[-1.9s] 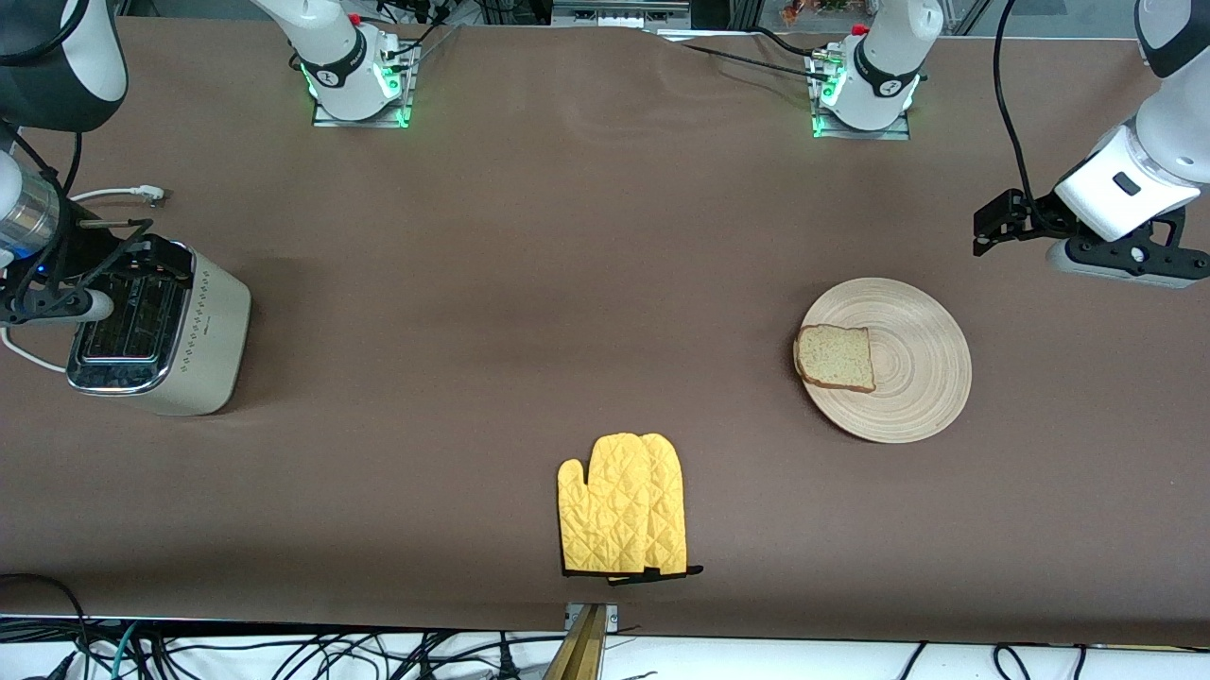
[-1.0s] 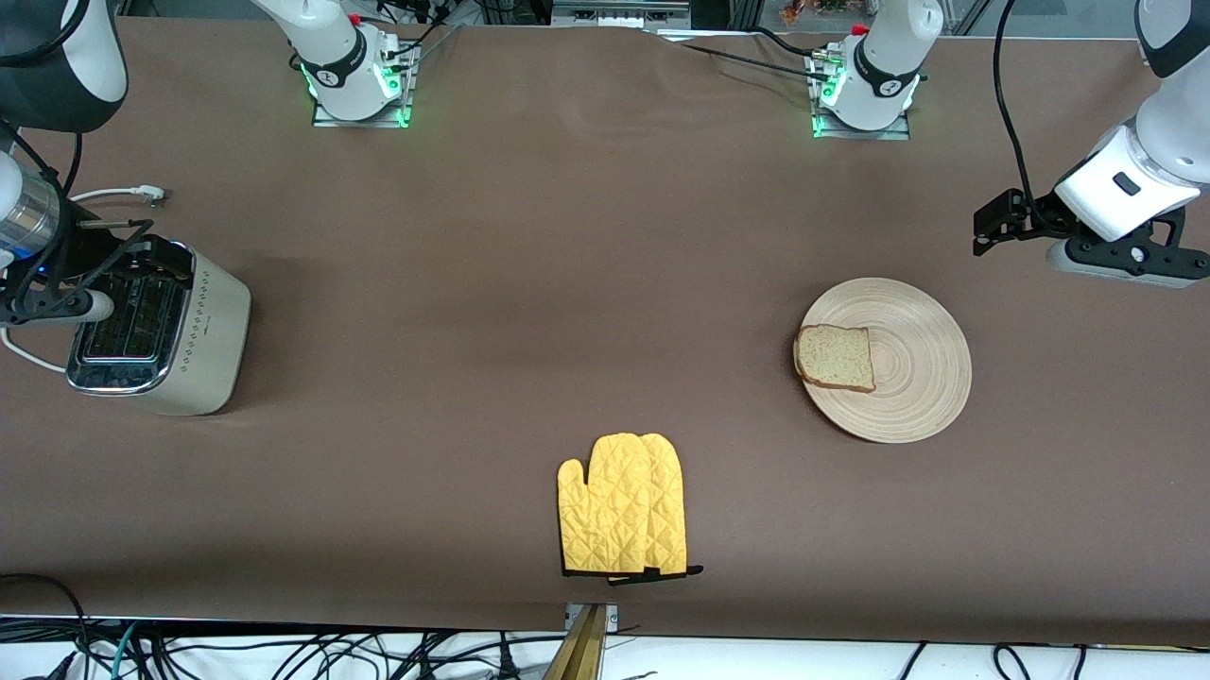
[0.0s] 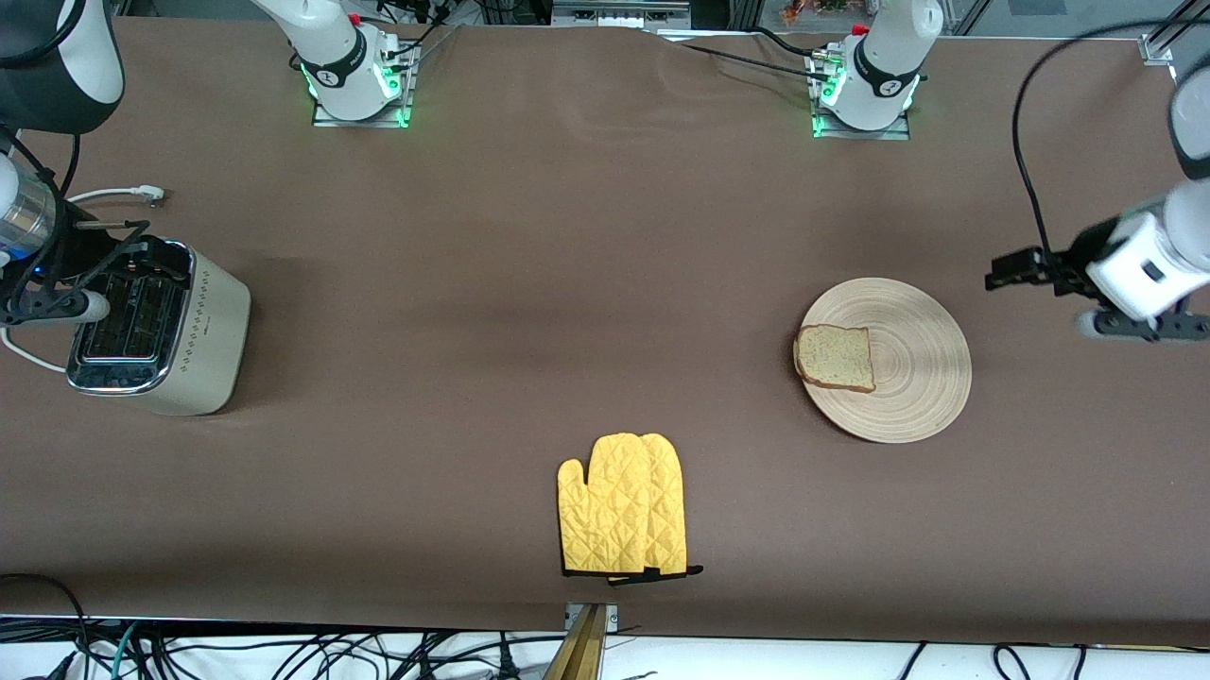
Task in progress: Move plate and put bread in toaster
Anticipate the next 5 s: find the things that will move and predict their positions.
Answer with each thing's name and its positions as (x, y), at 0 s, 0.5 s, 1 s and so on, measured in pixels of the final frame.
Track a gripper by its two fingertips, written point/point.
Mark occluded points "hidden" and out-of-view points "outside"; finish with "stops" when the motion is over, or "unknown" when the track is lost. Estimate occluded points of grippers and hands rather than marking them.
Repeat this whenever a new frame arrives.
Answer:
round wooden plate: (883, 359) (883, 359) (874, 359) (851, 359) (827, 359) (780, 357) (697, 353) (616, 349) stops
slice of bread: (834, 357) (834, 357) (825, 357) (802, 355) (778, 354) (732, 352) (652, 349) (575, 346) stops
robot's left gripper: (990, 283)/(1052, 287) (1008, 343)/(1029, 346) (973, 349)/(976, 357) (949, 354)/(949, 355) (932, 349)/(931, 351) (838, 381)/(839, 382) (722, 367)/(723, 368) (684, 350)/(688, 355) (734, 353)/(748, 369) (833, 336)/(869, 359) (955, 321)/(1027, 346)
robot's right gripper: (112, 289)/(186, 285) (112, 289)/(186, 285) (112, 289)/(186, 285) (112, 289)/(186, 285) (112, 289)/(186, 285) (108, 290)/(182, 287) (122, 293)/(193, 290) (150, 305)/(217, 301) (265, 316)/(320, 306) (380, 338)/(427, 327) (465, 344)/(508, 336)

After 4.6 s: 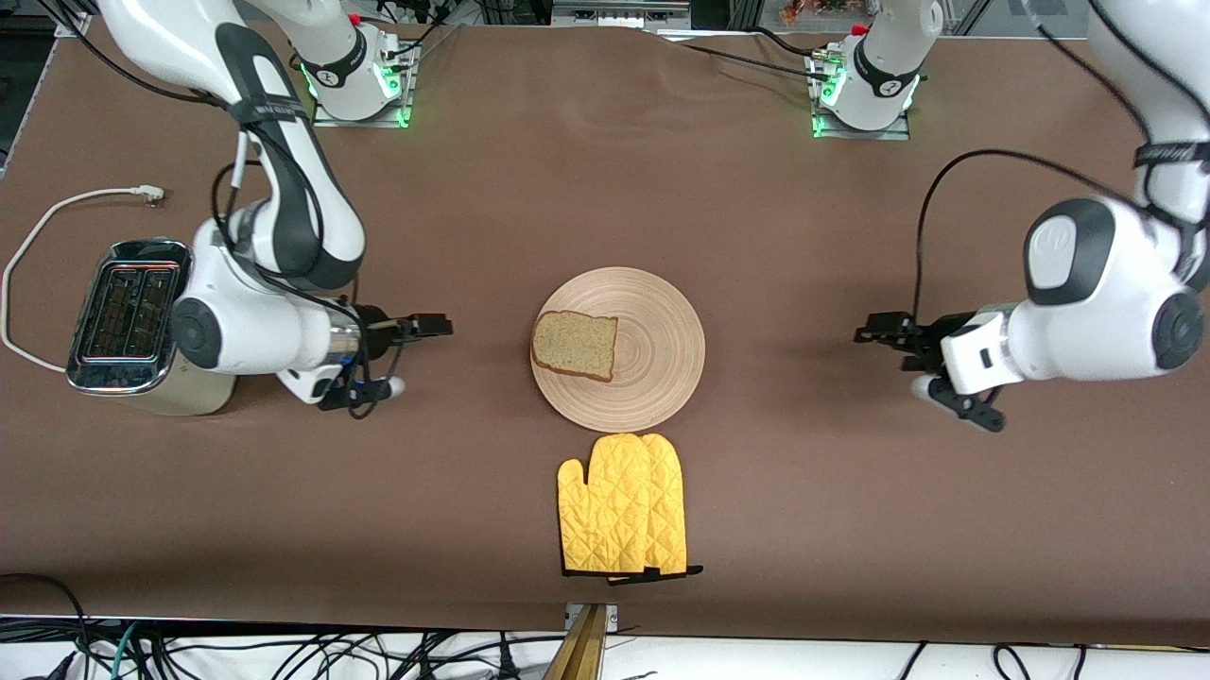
robot's left gripper: (856, 334)/(898, 359) (969, 316)/(1045, 339) (956, 277)/(1027, 284) (964, 256)/(1035, 262) stops
robot's right gripper: (401, 339)/(447, 329) (476, 345)/(519, 336) (512, 347)/(554, 337) (531, 346)/(566, 337) (525, 352)/(554, 343) (522, 355)/(552, 346) (522, 354)/(552, 343) (529, 347)/(559, 337) (528, 350)/(552, 341) stops

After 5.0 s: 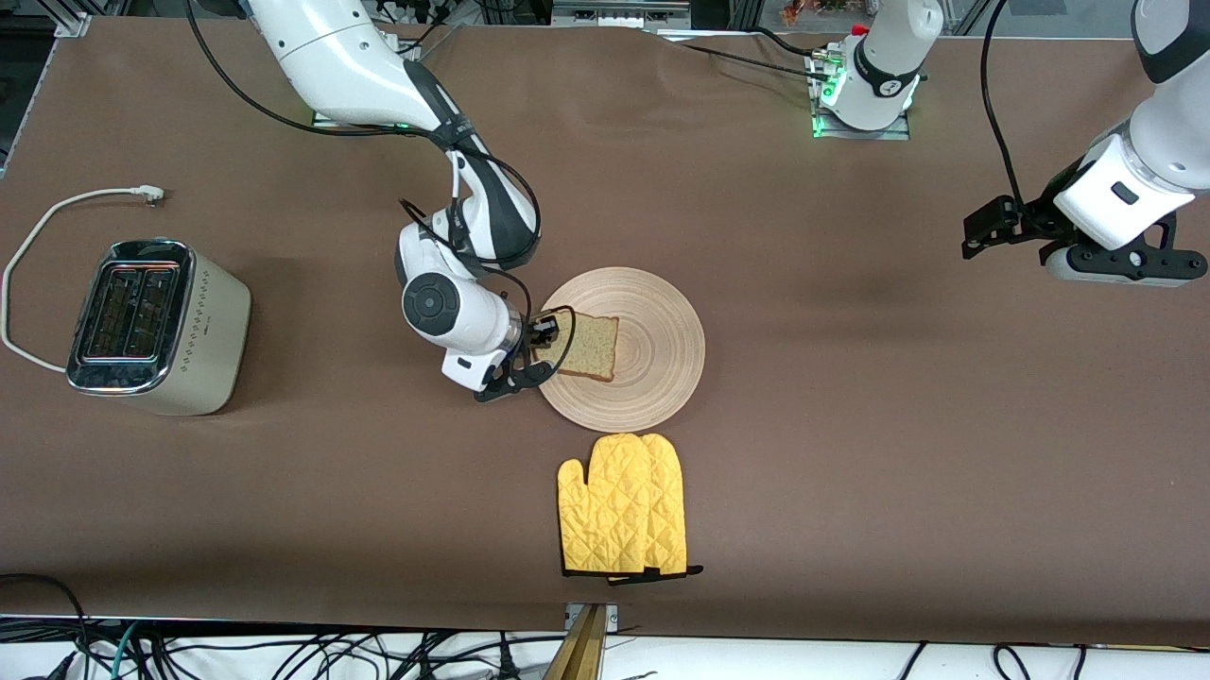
slice of bread: (575, 346) (575, 346) (575, 346) (573, 346) (571, 346) (504, 334) (364, 294) (188, 279) (127, 314) (123, 328) (130, 329)
robot's right gripper: (529, 351)/(548, 344) (532, 350)/(546, 345) (533, 350)/(546, 345) (535, 349)/(537, 348) (536, 348)/(538, 347) (475, 333)/(477, 332) (327, 277)/(330, 276) (128, 256)/(132, 256) (61, 292)/(64, 292) stops

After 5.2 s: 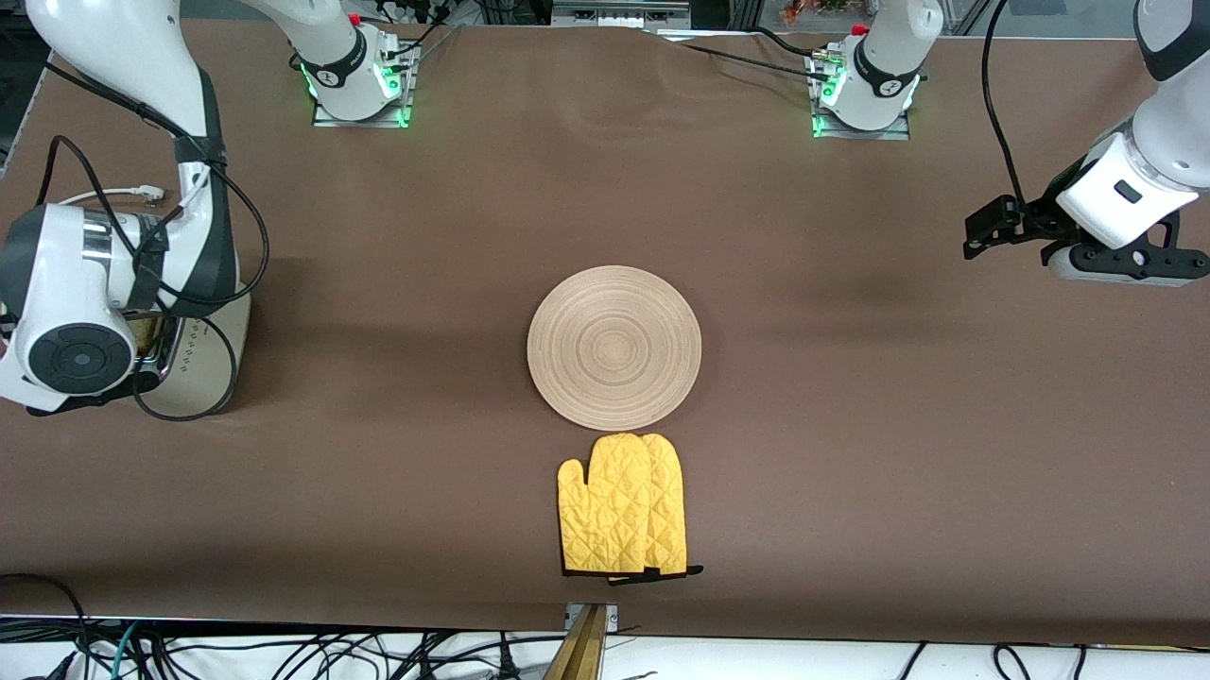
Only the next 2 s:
robot's right gripper: (74, 308)/(77, 308) (79, 321)/(100, 317) (70, 334)/(152, 324) (149, 337)/(217, 325) (130, 355)/(205, 337)

